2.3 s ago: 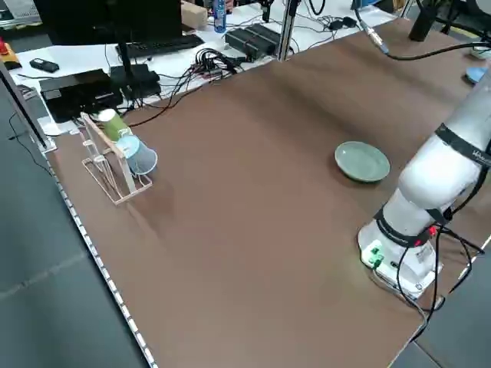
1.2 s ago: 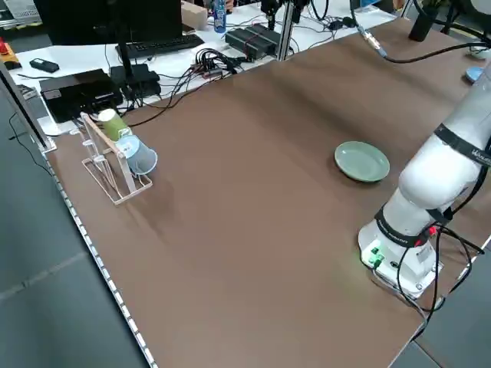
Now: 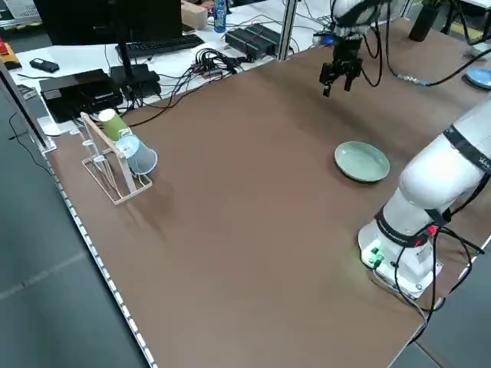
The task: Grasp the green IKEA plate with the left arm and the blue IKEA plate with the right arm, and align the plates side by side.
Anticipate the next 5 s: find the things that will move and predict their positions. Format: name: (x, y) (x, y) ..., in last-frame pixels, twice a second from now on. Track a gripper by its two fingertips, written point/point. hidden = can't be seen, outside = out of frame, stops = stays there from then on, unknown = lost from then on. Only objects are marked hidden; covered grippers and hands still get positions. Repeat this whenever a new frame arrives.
green plate: (362, 162) (362, 162) (362, 162) (362, 162) (362, 162) (362, 162) (362, 162) (362, 160) (362, 158) (361, 155) (359, 150)
robot's left gripper: (346, 90)/(327, 95) (340, 102)/(322, 108) (346, 118)/(329, 125) (366, 137)/(351, 143) (368, 147)/(354, 154) (371, 154)/(357, 162) (368, 151)/(354, 158) (365, 148)/(350, 156) (363, 145)/(348, 153) (358, 140)/(344, 149) (354, 135)/(340, 144)
robot's right gripper: outside outside (489, 5)/(479, 5) (484, 32)/(473, 32) (480, 61)/(468, 61) (476, 75)/(464, 75) (471, 79)/(459, 78) (459, 82)/(448, 80) (446, 84)/(436, 80) (434, 89)/(423, 84) (423, 91)/(412, 85)

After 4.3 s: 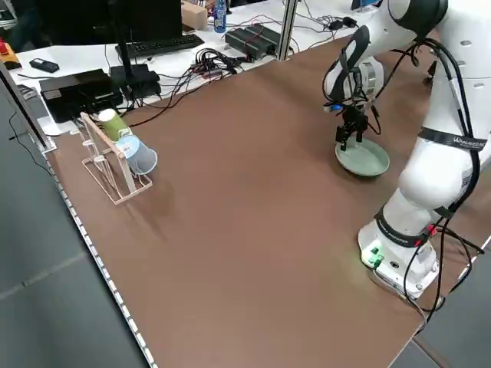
green plate: (362, 157) (360, 152) (357, 146) (354, 142) (351, 139) (349, 135) (346, 130) (343, 126) (338, 123) (334, 121) (331, 119)
blue plate: hidden hidden (421, 85) (415, 85) (404, 87) (392, 89) (381, 92) (372, 94) (367, 96) (365, 97) (362, 98)
robot's left gripper: (358, 141)/(344, 149) (357, 138)/(343, 146) (351, 132)/(338, 141) (347, 128)/(334, 138) (343, 124)/(330, 133) (341, 120)/(329, 131) (340, 116)/(327, 127) (334, 114)/(322, 124) (331, 109)/(318, 118) (327, 103)/(315, 113) (326, 101)/(314, 111)
robot's right gripper: (439, 87)/(428, 83) (428, 91)/(417, 86) (415, 89)/(404, 82) (405, 88)/(395, 80) (391, 91)/(382, 81) (378, 96)/(368, 85) (366, 97)/(356, 84) (357, 99)/(348, 86) (351, 99)/(342, 85) (346, 100)/(337, 86) (343, 99)/(335, 83)

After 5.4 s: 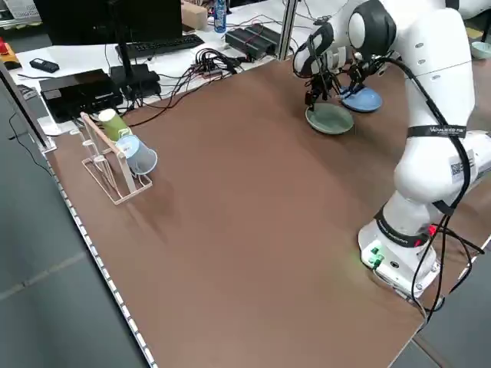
robot's left gripper: (324, 99)/(312, 109) (322, 97)/(310, 108) (322, 95)/(310, 106) (321, 94)/(309, 105) (321, 95)/(310, 106) (326, 99)/(314, 109) (328, 102)/(317, 111) (333, 103)/(321, 111) (337, 111)/(326, 118) stops
robot's right gripper: (341, 95)/(333, 79) (344, 78)/(337, 62) (353, 70)/(346, 57) (365, 50)/(359, 38) (384, 34)/(381, 29) (414, 8)/(414, 10) outside outside outside outside outside

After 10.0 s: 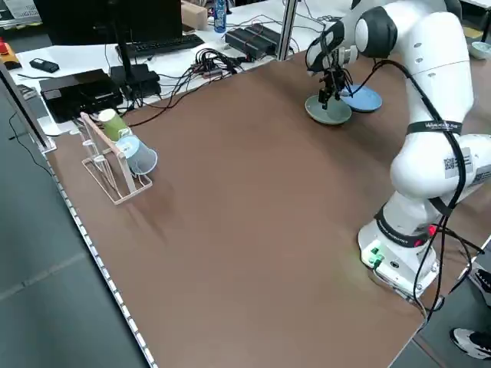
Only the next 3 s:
robot's left gripper: (336, 99)/(325, 108) (335, 97)/(324, 106) (333, 66)/(321, 75) (319, 22)/(306, 32) (314, 4)/(296, 10) (297, 6)/(275, 12) (292, 2)/(267, 8)

